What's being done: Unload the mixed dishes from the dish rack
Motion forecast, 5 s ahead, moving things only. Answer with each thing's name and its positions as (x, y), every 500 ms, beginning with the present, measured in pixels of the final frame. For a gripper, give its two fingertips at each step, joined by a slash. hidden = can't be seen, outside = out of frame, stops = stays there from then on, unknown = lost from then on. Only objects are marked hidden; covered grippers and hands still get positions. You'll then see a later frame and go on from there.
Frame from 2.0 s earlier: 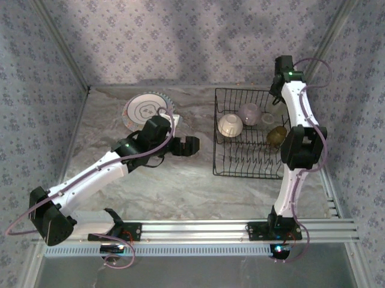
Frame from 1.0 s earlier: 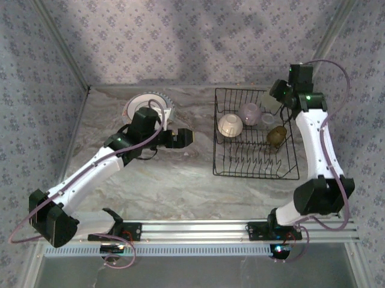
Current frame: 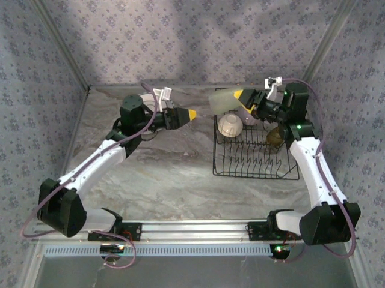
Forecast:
pale green translucent cup: (226, 100) (218, 103) (213, 105) (211, 104) (209, 103) (208, 103) (207, 104) (206, 105) (196, 108) (187, 111) (180, 113)
robot's left gripper: (189, 114)/(195, 113) (194, 108)/(196, 106) (196, 104)/(195, 100) (196, 101)/(193, 96) (198, 103)/(197, 99) (197, 102)/(197, 102) (198, 103)/(198, 103) (199, 105)/(199, 105) (189, 100)/(189, 100) (183, 114)/(183, 114) (183, 112)/(183, 112)
robot's right gripper: (237, 95)/(241, 101) (227, 100)/(230, 105) (224, 100)/(226, 105) (221, 98)/(224, 103) (220, 97)/(222, 102) (219, 97)/(221, 101) (218, 96)/(221, 103) (220, 97)/(225, 105) (228, 101)/(247, 103) (226, 117)/(247, 114) (226, 126)/(248, 122)

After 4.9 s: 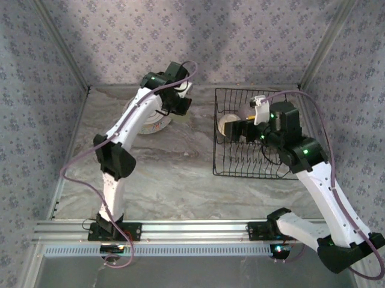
pale green translucent cup: (180, 113) (178, 115) (179, 117) (184, 120) stops
robot's left gripper: (183, 112)/(183, 112) (181, 115)/(181, 115) (182, 118)/(182, 118) (188, 125)/(188, 125) (187, 126)/(187, 126) (186, 125)/(188, 128) (183, 121)/(190, 130) (182, 114)/(195, 129) (180, 101)/(196, 116) (167, 118)/(187, 128) (168, 141)/(184, 149)
robot's right gripper: (226, 124)/(248, 120) (225, 130)/(246, 125) (224, 133)/(244, 128) (223, 135)/(244, 130) (221, 138)/(241, 132) (218, 141)/(237, 135) (217, 141)/(236, 134) (218, 140)/(238, 134) (229, 134)/(252, 131) (252, 133)/(277, 135) (267, 134)/(288, 145)

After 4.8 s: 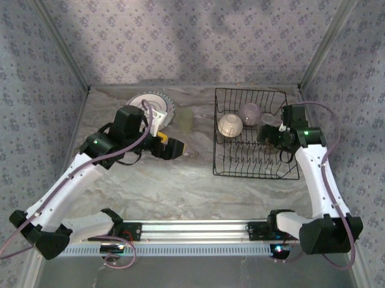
robot's left gripper: (167, 139)/(184, 146) (167, 150)/(182, 158) (167, 148)/(181, 158) (166, 148)/(181, 158) (165, 148)/(179, 159) stops
robot's right gripper: (263, 137)/(286, 145) (273, 132)/(291, 147) (278, 122)/(290, 141) (275, 125)/(283, 144) (274, 126)/(279, 145) (275, 125)/(279, 144) (276, 127)/(279, 144) (277, 127)/(279, 140) (279, 127)/(280, 138) (279, 127)/(281, 135) (281, 125)/(283, 132)

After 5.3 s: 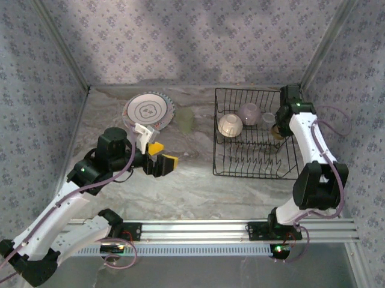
amber cup: (280, 130) (271, 127) (254, 121) (245, 116) (238, 115) (232, 119) (229, 119) (227, 117) (225, 117) (204, 115) (180, 120)
robot's left gripper: (164, 148)/(177, 159) (166, 148)/(179, 158) (175, 149)/(186, 154) (190, 141)/(198, 143) (206, 129)/(211, 127) (218, 119)/(220, 117) (222, 119)/(222, 117) (222, 117)/(222, 117) (223, 117)/(223, 117) (213, 115)/(213, 115) (174, 127)/(174, 127)
robot's right gripper: (283, 123)/(286, 130) (275, 119)/(279, 126) (258, 118)/(263, 123) (250, 113)/(253, 118) (246, 116)/(247, 120) (239, 120)/(240, 124) (238, 120)/(239, 124) (237, 118)/(238, 121) (234, 116)/(236, 125) (240, 125)/(251, 129) (239, 139)/(257, 138)

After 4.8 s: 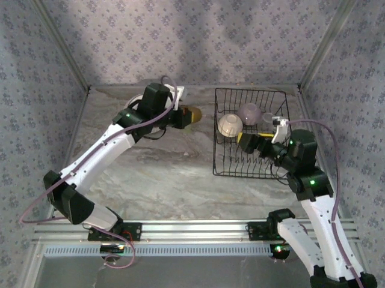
amber cup: (190, 115) (165, 128) (164, 129) (167, 127) stops
robot's left gripper: (192, 116)/(192, 116) (169, 134)/(169, 134) (168, 131)/(168, 131) (172, 129)/(172, 129) (173, 127)/(174, 127) (174, 129)/(175, 129) (171, 128)/(178, 130) (162, 114)/(177, 118) (152, 119)/(172, 123) (151, 136)/(167, 144) (152, 136)/(167, 147)
robot's right gripper: (240, 134)/(257, 136) (238, 142)/(255, 139) (234, 151)/(248, 144) (234, 155)/(246, 147) (234, 156)/(246, 148) (234, 157)/(246, 149) (236, 156)/(250, 150) (244, 148)/(264, 149) (255, 131)/(277, 137) (262, 118)/(283, 123) (260, 118)/(278, 123)

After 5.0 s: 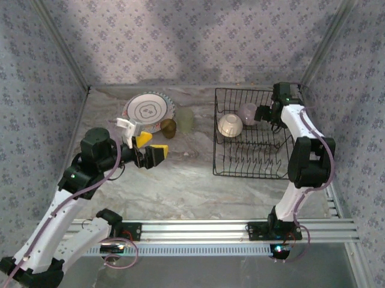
clear glass: (267, 122) (267, 122) (267, 122) (266, 120) (261, 117) (247, 121) (228, 123) (215, 125) (211, 125) stops
robot's left gripper: (152, 137)/(167, 147) (152, 137)/(167, 147) (152, 137)/(167, 147) (152, 137)/(167, 147) (153, 137)/(167, 147) (155, 137)/(169, 147) (159, 140)/(173, 146) (168, 136)/(179, 138) (181, 128)/(188, 131) (197, 126)/(204, 129) (204, 123)/(209, 124)
robot's right gripper: (260, 118)/(278, 122) (261, 119)/(275, 123) (262, 118)/(274, 121) (263, 118)/(274, 120) (262, 110)/(273, 113) (247, 118)/(257, 119) (233, 122)/(241, 121) (222, 128)/(226, 127) (218, 127)/(219, 126) stops

